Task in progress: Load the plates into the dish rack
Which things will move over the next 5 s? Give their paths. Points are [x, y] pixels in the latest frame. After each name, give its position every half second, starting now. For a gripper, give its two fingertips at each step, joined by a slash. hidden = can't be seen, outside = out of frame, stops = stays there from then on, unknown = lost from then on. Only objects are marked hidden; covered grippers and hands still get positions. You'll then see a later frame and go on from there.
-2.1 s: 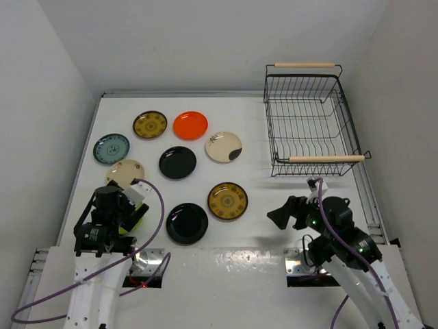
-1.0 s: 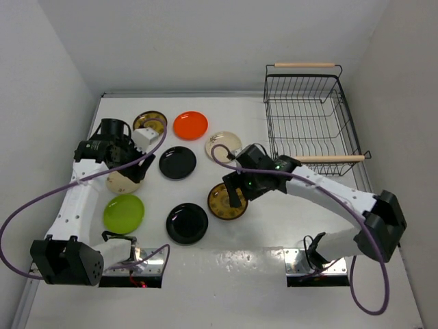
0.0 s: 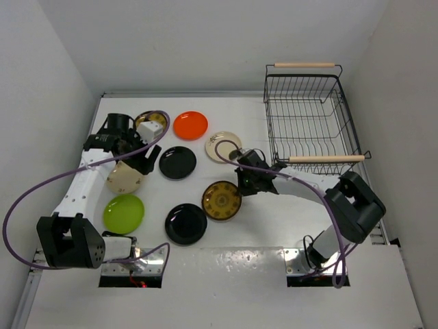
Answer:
yellow patterned plate: [222, 200] [226, 132] hidden [341, 125] hidden hidden hidden hidden hidden hidden hidden
yellow patterned plate: [150, 125] [150, 125] [150, 125] [150, 125] [150, 125] [150, 125] [150, 124] [152, 124] [157, 117] [159, 95] [189, 105]
robot's left gripper: [138, 158]/[153, 169] [146, 149]/[160, 160] [161, 136]/[173, 148] [162, 131]/[174, 142] [155, 131]/[167, 141] [153, 127]/[167, 137] [130, 107]/[148, 110] [135, 123]/[149, 124] [142, 121]/[142, 121] [148, 78]/[148, 78] [202, 104]/[202, 104]
robot's right gripper: [239, 193]/[239, 193] [266, 98]/[267, 97] [342, 104]/[342, 104] [348, 120]/[348, 120] [342, 133]/[343, 133] [338, 141]/[348, 137] [324, 125]/[349, 119] [305, 119]/[332, 113] [294, 117]/[321, 108] [254, 117]/[278, 106] [216, 121]/[232, 116]

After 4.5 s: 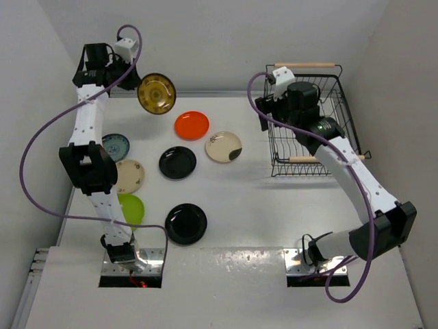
yellow patterned plate: [156, 94] [186, 104] [216, 115] [290, 113] [331, 132] [330, 142] stops
black plate: [186, 224] [186, 224] [186, 224] [186, 224] [186, 224] [186, 224] [186, 224] [186, 224] [186, 224] [198, 196] [220, 148]
robot's left gripper: [143, 82]/[143, 82] [202, 104]/[202, 104] [194, 96]/[203, 107] [155, 97]/[171, 108] [156, 108]/[171, 119] [156, 109]/[170, 120] [156, 109]/[170, 120] [149, 126]/[164, 136] [122, 148]/[139, 155] [118, 152]/[137, 159] [120, 146]/[138, 153]
robot's right gripper: [261, 115]/[285, 105] [218, 118]/[235, 113] [225, 123]/[226, 123] [332, 93]/[333, 93] [343, 127]/[344, 127] [334, 141]/[336, 141] [325, 146]/[341, 143] [292, 104]/[309, 100] [199, 206]/[211, 195] [200, 224]/[201, 223] [212, 166]/[212, 166]

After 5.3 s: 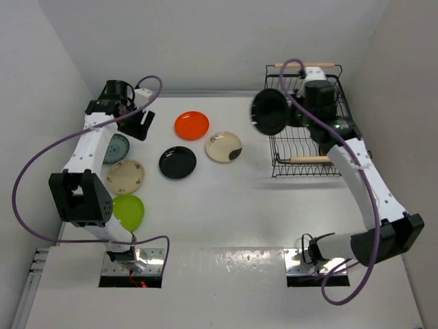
black plate: [270, 112] [301, 126] [321, 137] [322, 140] [323, 141] stops
black plate: [177, 162] [177, 162] [177, 162] [177, 162] [177, 162] [181, 164] [181, 164] [184, 162] [196, 155] [215, 138] [294, 95]
robot's left gripper: [129, 129]/[146, 137] [136, 126]/[152, 134] [134, 123]/[150, 130] [132, 124]/[147, 131] [137, 134]/[153, 141] [153, 150]/[166, 156] [160, 147]/[171, 154] [172, 162]/[172, 162] [187, 142]/[187, 142] [192, 132]/[193, 134] [156, 111]/[172, 122]
robot's right gripper: [288, 113]/[289, 113] [337, 123]/[337, 122] [337, 130]/[337, 130] [332, 137]/[334, 137] [316, 129]/[335, 123] [292, 117]/[313, 107] [290, 119]/[312, 109] [287, 120]/[310, 110] [223, 146]/[241, 133] [210, 151]/[211, 150] [305, 92]/[307, 91]

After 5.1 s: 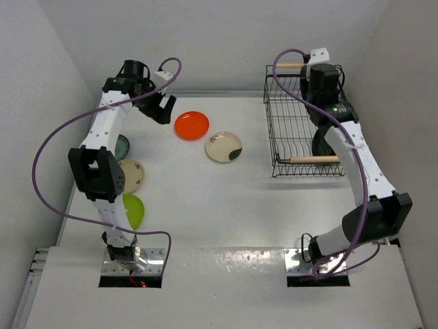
black plate: [308, 88] [316, 133] [318, 141] stops
orange plate: [192, 125] [192, 125] [192, 125] [192, 125] [192, 125] [192, 125] [195, 129] [192, 128] [200, 135] [221, 135] [294, 121]
cream plate with dark patch: [224, 147] [224, 147] [224, 147] [224, 147] [224, 147] [224, 147] [229, 151] [233, 155] stops
robot's left gripper: [154, 110]/[170, 121] [151, 114]/[168, 124] [150, 114]/[168, 125] [154, 120]/[170, 130] [156, 123]/[172, 133] [166, 127]/[182, 132] [181, 126]/[184, 127] [179, 124]/[179, 124] [199, 116]/[199, 116] [187, 108]/[197, 123] [123, 104]/[145, 111]
robot's right gripper: [315, 94]/[318, 93] [320, 134]/[322, 133] [320, 149]/[322, 148] [317, 143]/[329, 140] [321, 141]/[334, 138] [309, 120]/[332, 115] [297, 122]/[321, 115] [269, 129]/[291, 119] [218, 131]/[234, 125] [228, 127]/[229, 127] [318, 90]/[319, 90]

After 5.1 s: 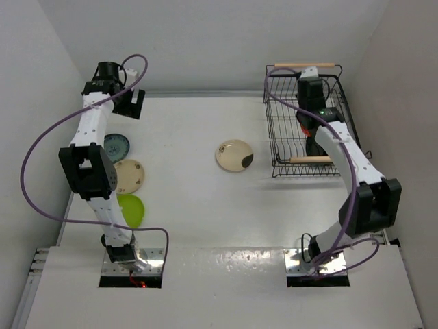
orange plate: [307, 119] [309, 137] [311, 140] [311, 141] hidden [311, 141] stops
cream plate with dark patch: [234, 156] [234, 156] [234, 156] [234, 156] [234, 156] [234, 156] [232, 158] [220, 166] [210, 168] [220, 133] [296, 91]
robot's left gripper: [115, 111]/[138, 117] [104, 126]/[127, 130] [106, 128]/[128, 132] [106, 128]/[129, 132] [109, 126]/[131, 130] [109, 127]/[132, 132] [110, 127]/[132, 132] [110, 127]/[132, 131] [110, 127]/[132, 131] [108, 127]/[130, 132] [91, 155]/[114, 157]
robot's right gripper: [319, 109]/[319, 109] [319, 126]/[319, 126] [317, 135]/[317, 134] [304, 139]/[324, 133] [247, 116]/[261, 112] [235, 145]/[252, 142] [240, 154]/[256, 153] [226, 168]/[237, 167] [226, 172]/[227, 172] [238, 113]/[238, 113] [325, 92]/[326, 92]

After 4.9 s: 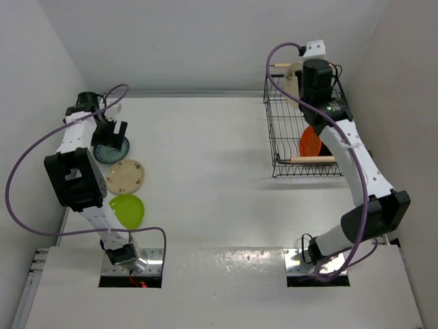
cream plate with dark patch: [295, 85] [304, 123] [306, 141] stops
cream floral plate: [125, 176] [125, 176] [125, 176] [125, 176] [130, 183] [153, 161] [195, 149] [212, 134] [290, 97] [300, 130] [299, 143]
lime green plate: [124, 213] [124, 213] [124, 213] [124, 213] [123, 221] stops
robot's left gripper: [98, 146]/[120, 150] [87, 170]/[109, 171] [87, 173]/[109, 173] [95, 179]/[115, 178] [111, 186]/[114, 186] [135, 157]/[135, 157] [186, 133]/[186, 133] [172, 128]/[179, 141] [122, 190]/[132, 201] [119, 195]/[129, 207] [119, 196]/[129, 208]
robot's right gripper: [313, 84]/[314, 84] [320, 122]/[320, 121] [317, 133]/[318, 133] [308, 138]/[317, 136] [304, 125]/[323, 121] [273, 118]/[299, 109] [210, 137]/[224, 129] [219, 132]/[219, 132] [306, 89]/[307, 89] [309, 128]/[310, 128] [303, 141]/[304, 140]

